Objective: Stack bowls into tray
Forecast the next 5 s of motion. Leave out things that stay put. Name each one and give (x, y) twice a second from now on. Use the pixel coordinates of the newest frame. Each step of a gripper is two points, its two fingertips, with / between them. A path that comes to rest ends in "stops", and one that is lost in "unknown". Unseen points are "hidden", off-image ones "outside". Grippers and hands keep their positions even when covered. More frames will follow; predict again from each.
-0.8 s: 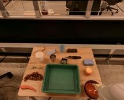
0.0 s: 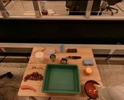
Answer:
red bowl with dark rim: (93, 89) (93, 89) (93, 88) (94, 85) (98, 81) (91, 78) (77, 76) (66, 75) (63, 74) (61, 75) (62, 76)
robot's right gripper: outside/(94, 84) outside/(93, 85) (93, 97)/(92, 90) (93, 93)/(93, 92) (97, 88)/(97, 87) (92, 84)/(92, 83) (76, 82)/(76, 81) (66, 82)/(65, 81) (64, 80)/(63, 79) (62, 82)/(62, 82) (62, 84)/(62, 83)

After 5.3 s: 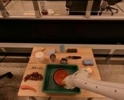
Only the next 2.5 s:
robot's right gripper: (63, 84)/(63, 83) (65, 83)/(64, 82) (66, 85)/(63, 80) (68, 88)/(60, 76) (68, 88)/(60, 76) (68, 86)/(60, 74)

